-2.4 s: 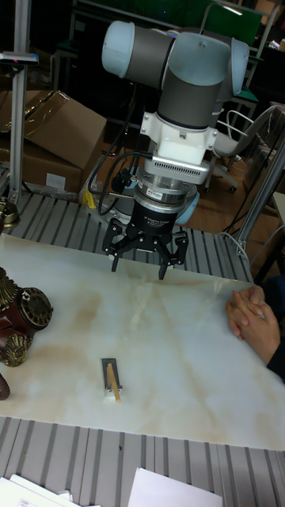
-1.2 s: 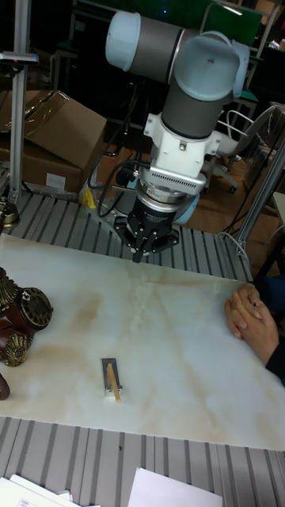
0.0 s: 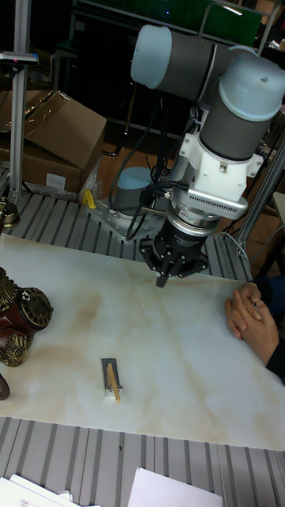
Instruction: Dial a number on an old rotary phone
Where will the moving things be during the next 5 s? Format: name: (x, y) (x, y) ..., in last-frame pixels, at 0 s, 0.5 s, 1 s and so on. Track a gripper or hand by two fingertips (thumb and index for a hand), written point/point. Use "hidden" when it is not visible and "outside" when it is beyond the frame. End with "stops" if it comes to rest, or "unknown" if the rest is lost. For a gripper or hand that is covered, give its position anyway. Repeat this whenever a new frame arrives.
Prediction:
black two-finger gripper: (158, 286)/(162, 287) (155, 288)/(159, 289) (152, 290)/(156, 292) (149, 293)/(154, 294) (142, 323)/(147, 324) (135, 339)/(140, 340) (128, 338)/(133, 339) (124, 346)/(129, 346) (120, 353)/(125, 354) (120, 374)/(124, 375) (112, 378)/(130, 378)

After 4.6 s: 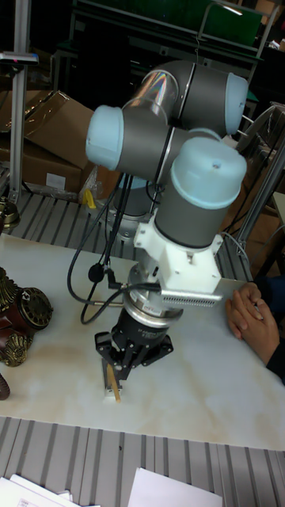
black two-finger gripper: (119, 379)/(124, 380) (110, 378)/(132, 378) (110, 386)/(135, 385) (113, 396)/(137, 394) (110, 396)/(135, 394) (107, 394)/(131, 392) (103, 392)/(127, 391) (103, 395)/(126, 394) (103, 399)/(126, 398) (102, 403)/(125, 403) (104, 404)/(124, 404)

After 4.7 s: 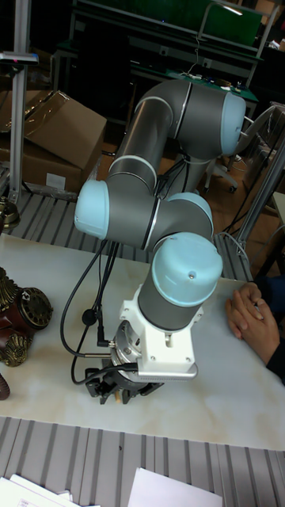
wooden stick: (114, 383) (114, 383) (114, 383) (115, 382) (117, 382) (118, 383) (121, 388) (123, 393) (140, 392) (145, 393) (132, 385)
black two-finger gripper: (102, 404)/(125, 404) (105, 404)/(124, 404) (108, 404)/(122, 405) (111, 404)/(122, 405) (113, 403)/(123, 404) (117, 405)/(125, 405) (123, 410)/(131, 408) (130, 415)/(137, 411) (149, 413)/(156, 409) (156, 413)/(162, 409) (142, 406)/(148, 401)

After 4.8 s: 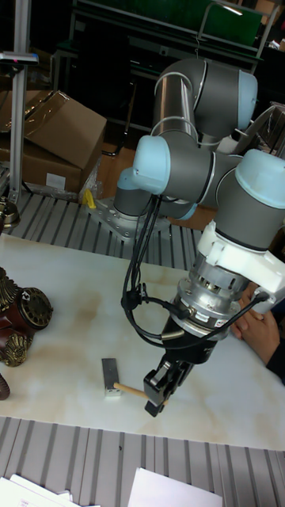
wooden stick: (141, 394) (118, 373) (95, 352) (88, 348) (84, 348) (77, 338) (62, 314) (57, 308) (51, 304) (49, 301) (48, 299)
black two-finger gripper: (151, 415)/(157, 410) (128, 392)/(134, 388) (105, 370)/(111, 366) (99, 365)/(105, 361) (97, 364)/(102, 360) (89, 353)/(95, 349) (73, 327)/(80, 323) (68, 321)/(74, 318) (62, 316)/(69, 313) (60, 314)/(67, 311) (60, 312)/(66, 308)
hand on the left: (260, 300)/(236, 291) (260, 300)/(236, 291) (260, 299)/(236, 291) (260, 299)/(236, 291) (260, 299)/(236, 291) (260, 299)/(236, 291) (260, 299)/(236, 291) (260, 299)/(236, 291) (246, 309)/(225, 303) (211, 334)/(195, 333) (172, 350)/(155, 353)
hand on the right: (255, 302)/(262, 319) (255, 302)/(262, 319) (255, 302)/(262, 319) (255, 302)/(262, 319) (255, 302)/(262, 319) (255, 302)/(262, 319) (255, 302)/(262, 319) (255, 302)/(262, 319) (239, 301)/(242, 316) (200, 300)/(192, 310) (160, 299)/(145, 300)

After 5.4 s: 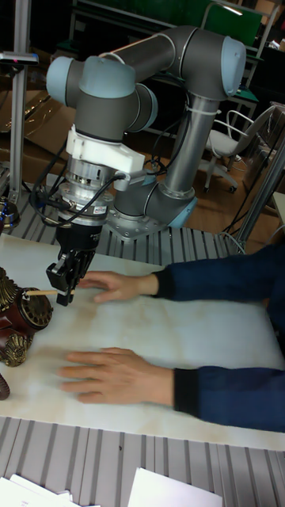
hand on the left: (101, 351)/(66, 357) (80, 349)/(46, 348) (55, 347)/(21, 338) (45, 346)/(11, 334) (45, 345)/(11, 333) (45, 345)/(11, 333) (45, 345)/(11, 333) (46, 345)/(11, 333) (46, 345)/(11, 333) (48, 346)/(11, 333) (49, 347)/(10, 333)
hand on the right: (95, 300)/(77, 278) (82, 305)/(58, 281) (65, 311)/(35, 285) (58, 314)/(26, 287) (58, 313)/(26, 287) (57, 313)/(26, 287) (57, 313)/(26, 287) (59, 312)/(28, 287) (60, 311)/(31, 287) (61, 310)/(33, 288) (62, 309)/(36, 288)

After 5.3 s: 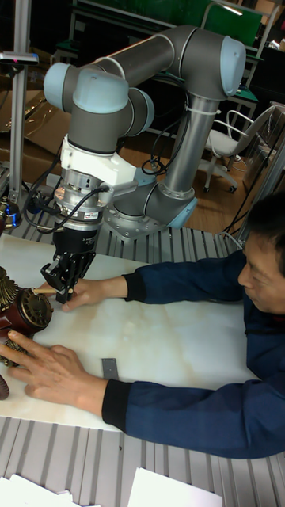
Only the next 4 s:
wooden stick: (53, 291) (54, 291) (54, 291) (56, 292) (58, 293) (60, 296) (62, 299) (63, 301) (64, 303)
black two-finger gripper: (61, 303)/(67, 300) (61, 303)/(67, 300) (62, 303)/(68, 300) (63, 304)/(69, 301) (64, 305)/(70, 303) (67, 308)/(73, 306) (69, 312)/(75, 309) (70, 314)/(77, 311) (71, 316)/(78, 314)
hand on the left: (50, 347)/(9, 333) (51, 349)/(9, 333) (52, 350)/(8, 333) (53, 351)/(8, 333) (53, 352)/(7, 333) stops
hand on the right: (63, 309)/(37, 289) (64, 308)/(38, 289) (65, 308)/(38, 289) (66, 307)/(39, 290) (67, 306)/(39, 290) (68, 306)/(39, 291) stops

